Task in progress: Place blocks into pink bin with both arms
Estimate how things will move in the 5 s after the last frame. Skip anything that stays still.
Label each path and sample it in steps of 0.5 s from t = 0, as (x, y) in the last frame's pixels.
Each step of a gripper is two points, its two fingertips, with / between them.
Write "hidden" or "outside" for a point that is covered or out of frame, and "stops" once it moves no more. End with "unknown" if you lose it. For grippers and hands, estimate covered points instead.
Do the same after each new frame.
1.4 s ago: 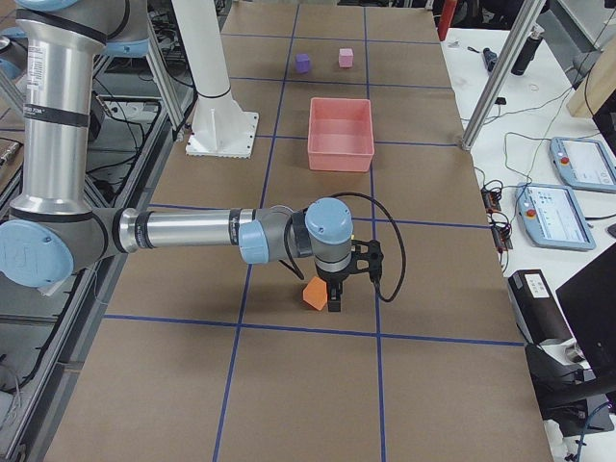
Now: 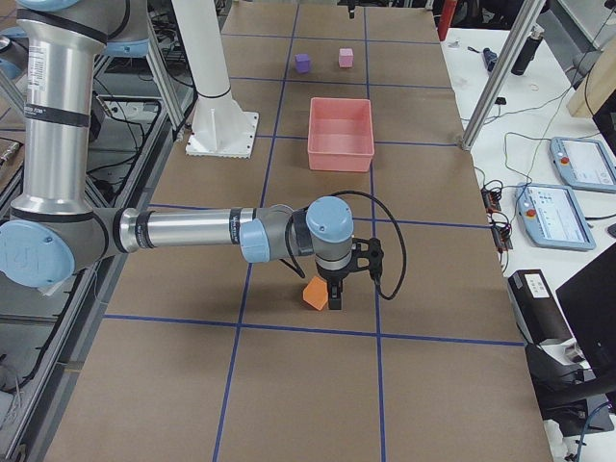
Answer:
robot's left gripper: (350, 10)/(351, 16) (346, 27)/(348, 35) (345, 38)/(346, 47) (344, 42)/(345, 51) (344, 46)/(345, 55) (344, 49)/(345, 59) (345, 52)/(346, 61) (345, 51)/(345, 57) (353, 44)/(355, 50) (360, 39)/(364, 45) (358, 51)/(363, 57)
robot's right gripper: (336, 270)/(336, 303) (335, 267)/(336, 301) (335, 267)/(335, 300) (334, 268)/(334, 300) (334, 268)/(334, 301) (334, 269)/(334, 301) (334, 267)/(335, 300) (336, 258)/(339, 290) (341, 246)/(346, 275) (351, 222)/(349, 248) (348, 229)/(344, 253)

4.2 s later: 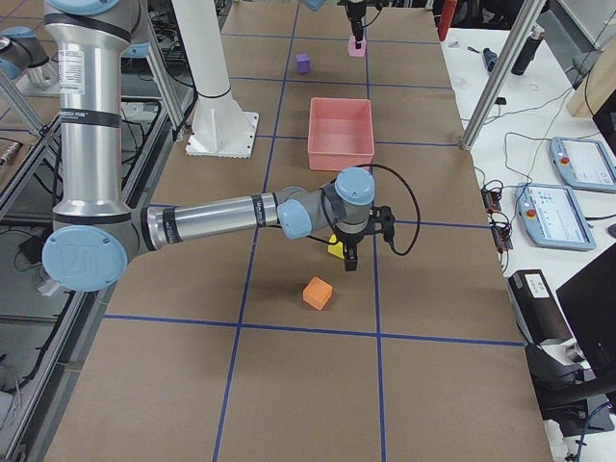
pink block: (357, 46) (355, 58) (353, 70) (351, 83) (349, 97) (348, 110) (345, 123) (342, 135) stops
yellow block: (340, 244) (340, 244) (340, 244) (340, 244) (340, 244) (340, 244) (340, 244) (340, 243) (337, 242) (330, 240) (321, 238)
robot's left gripper: (356, 41)/(358, 47) (361, 41)/(365, 46) (354, 59)/(360, 65) (348, 79)/(354, 85) (347, 98)/(353, 104) (346, 110)/(351, 116) stops
robot's right gripper: (346, 237)/(349, 265) (350, 222)/(347, 248) (347, 230)/(343, 254) (347, 225)/(343, 248) (347, 226)/(343, 248) (348, 225)/(343, 247) (347, 228)/(341, 251) (344, 232)/(339, 254) (339, 229)/(335, 251) (339, 232)/(335, 252) (337, 241)/(336, 243)

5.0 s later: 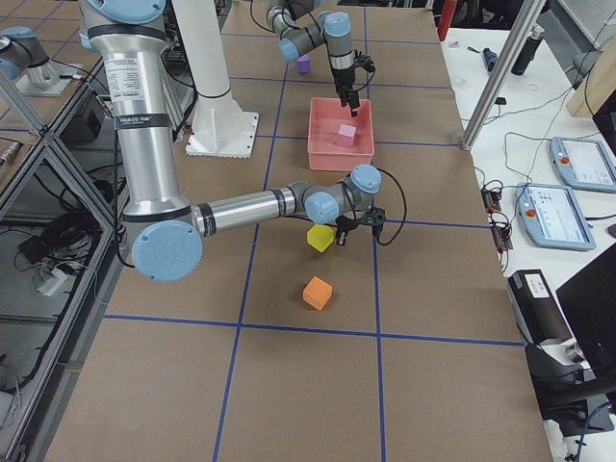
yellow block: (321, 238) (321, 238) (321, 238) (321, 238) (321, 238) (330, 221) (341, 201) (352, 173) (364, 139) (358, 125) (350, 124)
robot's left gripper: (345, 107)/(354, 116) (345, 106)/(355, 115) (346, 105)/(356, 115) (347, 105)/(356, 114) (347, 105)/(356, 114) (348, 104)/(357, 113) (355, 81)/(361, 91) (351, 48)/(351, 59) (334, 30)/(336, 42) (324, 34)/(329, 45) (309, 46)/(314, 58)
robot's right gripper: (337, 241)/(336, 242) (338, 233)/(335, 247) (336, 228)/(332, 250) (328, 228)/(323, 249) (321, 226)/(317, 247) (322, 221)/(318, 235) (335, 194)/(332, 208) (358, 161)/(356, 176) (360, 127)/(359, 142) (351, 117)/(351, 131) (344, 117)/(344, 130)

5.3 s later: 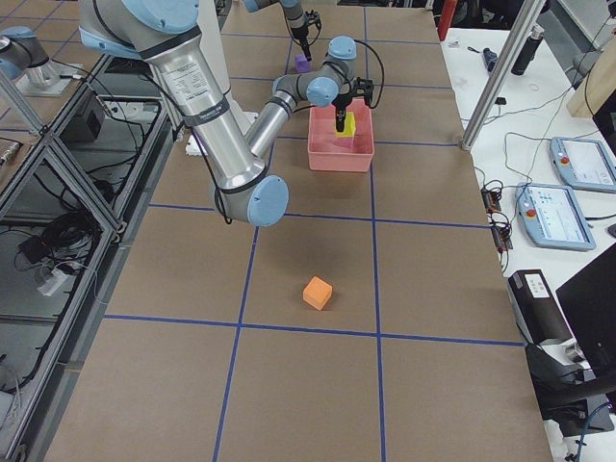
purple block: (302, 64) (302, 64) (302, 64) (302, 64) (306, 61) (314, 53) (324, 51) (335, 54) (338, 66) (339, 82) (340, 97)
yellow block: (346, 124) (344, 126) (342, 127) (334, 136) (326, 146) stops
robot's left gripper: (306, 47)/(310, 59) (303, 47)/(306, 60) (299, 51)/(302, 64) (298, 53)/(301, 65) (300, 56)/(302, 63) (309, 46)/(311, 52) (326, 44)/(329, 50) (333, 50)/(338, 55) (331, 71)/(336, 77) (328, 85)/(333, 92) (333, 96)/(338, 103)
robot's right gripper: (341, 119)/(340, 131) (338, 120)/(337, 133) (337, 121)/(337, 133) (337, 120)/(336, 135) (340, 112)/(339, 131) (356, 106)/(354, 126) (366, 125)/(364, 147) (364, 164)/(371, 185) (354, 203)/(370, 223) (342, 228)/(360, 248) (332, 245)/(351, 265)

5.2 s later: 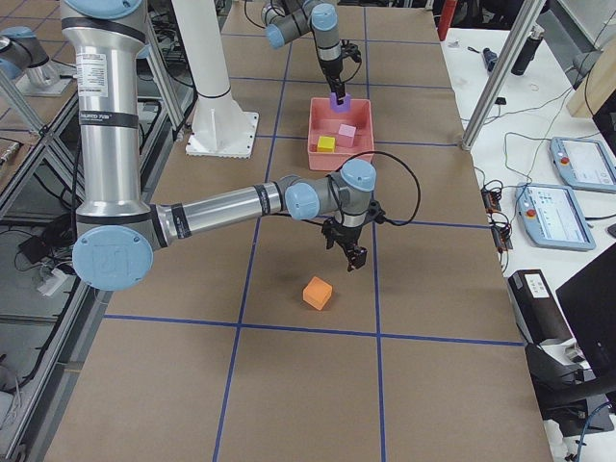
purple block: (340, 102) (336, 118) stops
robot's right gripper: (330, 248)/(350, 268) (323, 259)/(344, 278) (317, 278)/(338, 298) (317, 273)/(338, 294) (312, 278)/(333, 299) (311, 281)/(331, 302) (311, 279)/(331, 299) (310, 278)/(329, 298) (308, 280)/(328, 301) (307, 279)/(325, 300) (308, 284)/(324, 302)

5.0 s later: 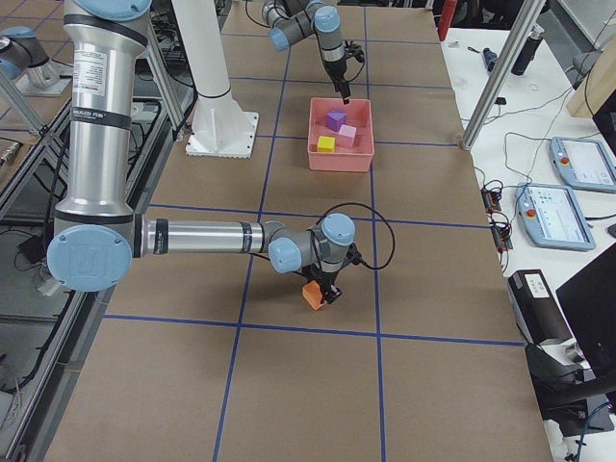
orange block: (317, 294) (342, 250) (368, 206) (366, 161) (357, 122) (352, 133) (347, 143) hidden hidden hidden (346, 149)
robot's left gripper: (338, 91)/(346, 103) (341, 88)/(348, 99) (354, 66)/(358, 78) (364, 40)/(364, 54) (365, 23)/(363, 37) (363, 19)/(360, 32) (362, 20)/(359, 33) (363, 16)/(361, 28) outside/(367, 6) outside outside
robot's right gripper: (309, 285)/(323, 302) (319, 274)/(332, 289) (357, 212)/(366, 229) (371, 144)/(375, 161) (354, 115)/(354, 129) (339, 115)/(339, 128) (343, 119)/(344, 133) (357, 118)/(357, 138) (376, 150)/(382, 170) (373, 210)/(381, 235) (358, 257)/(362, 285)

